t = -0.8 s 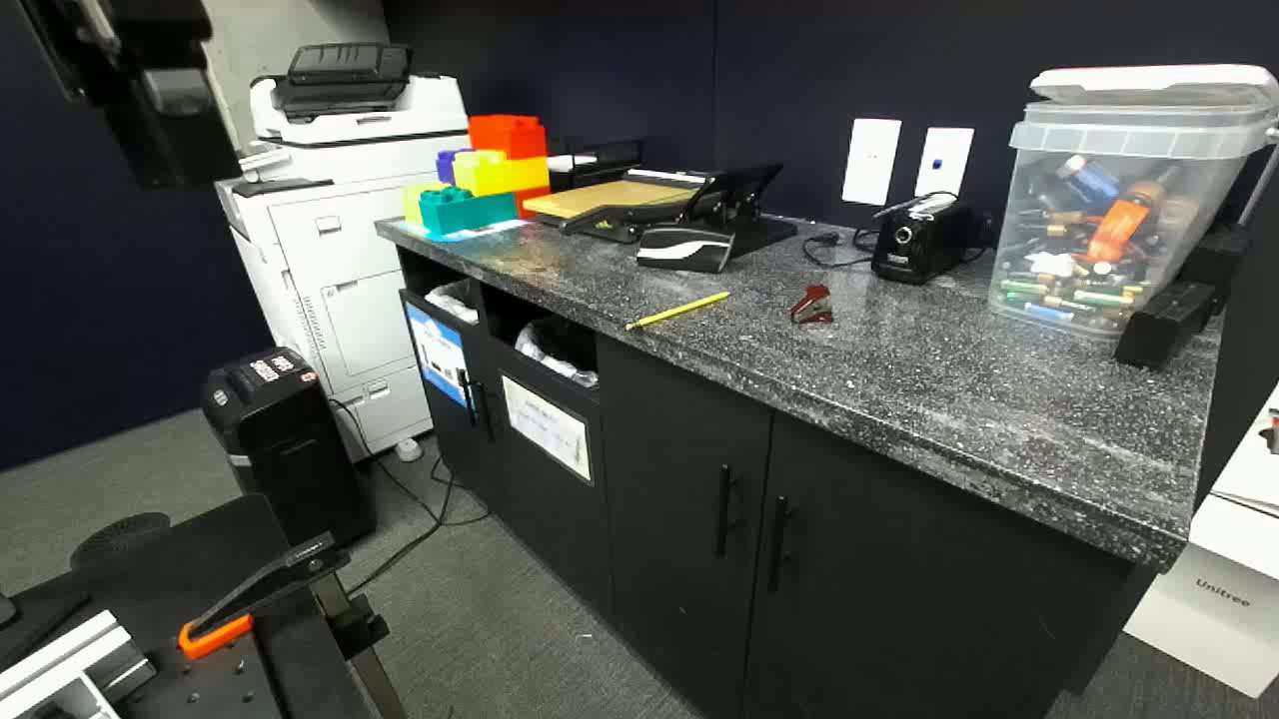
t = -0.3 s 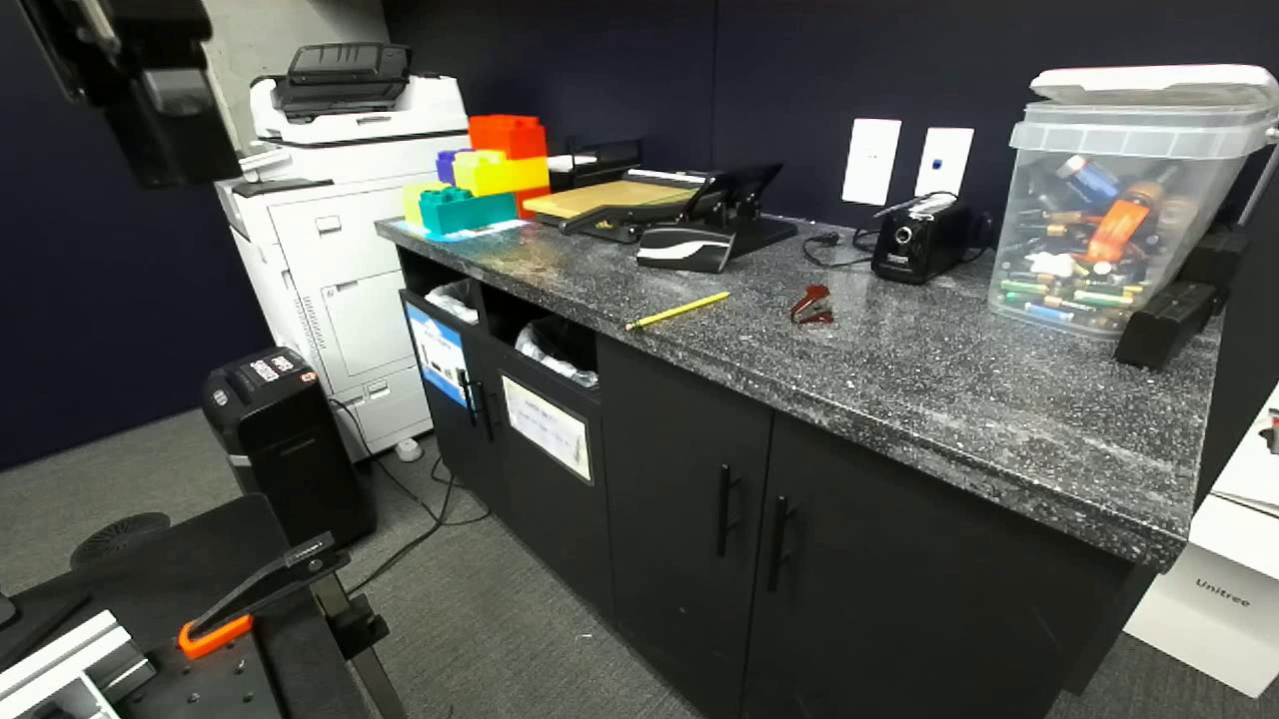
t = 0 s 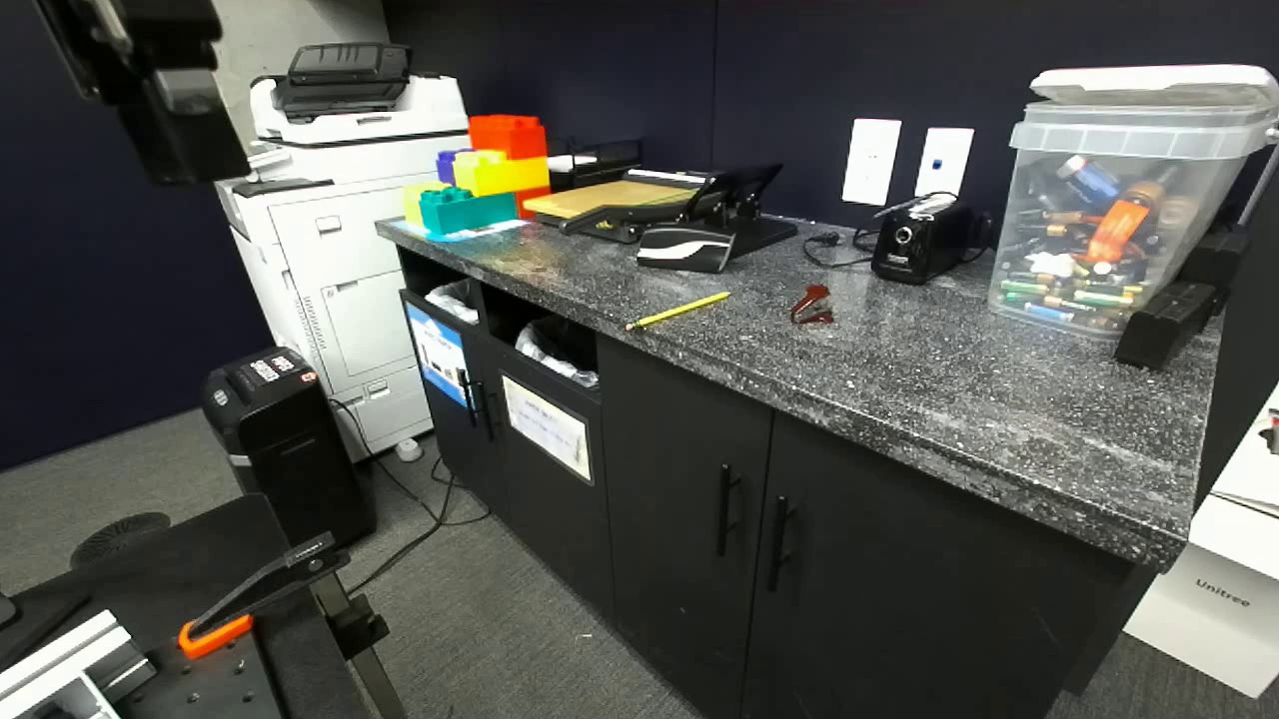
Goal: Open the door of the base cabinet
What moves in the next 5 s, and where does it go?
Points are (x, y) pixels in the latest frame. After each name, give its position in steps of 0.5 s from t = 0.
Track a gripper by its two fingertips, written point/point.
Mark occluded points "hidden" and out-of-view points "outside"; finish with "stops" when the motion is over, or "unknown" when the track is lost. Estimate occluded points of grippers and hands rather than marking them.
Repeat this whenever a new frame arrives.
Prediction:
gripper: (222, 179)/(184, 184) (450, 208)/(405, 195) (587, 338)/(551, 306) (633, 472)/(603, 434) (654, 516)/(625, 476) (691, 522)/(664, 480) (717, 521)/(690, 480) (725, 506)/(705, 476) (735, 506)/(730, 498) (727, 510)/(723, 503) (716, 516)/(712, 508)

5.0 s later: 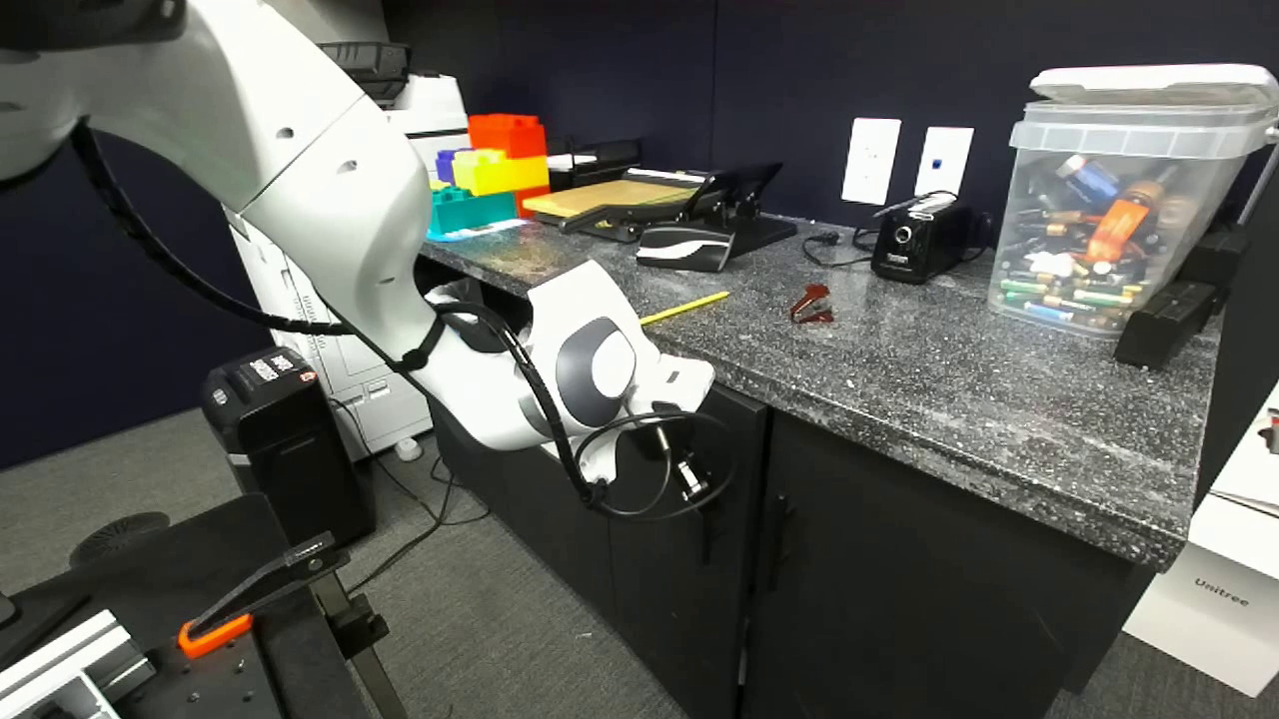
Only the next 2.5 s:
black cabinet door with bar handle: (675, 539) (657, 549) (621, 551) (582, 552) (534, 527) (539, 532)
gripper: (716, 516)/(712, 508) (682, 528)/(676, 520) (570, 541)/(566, 532) (535, 538)/(532, 527) (399, 480)/(385, 451) (321, 457)/(297, 426)

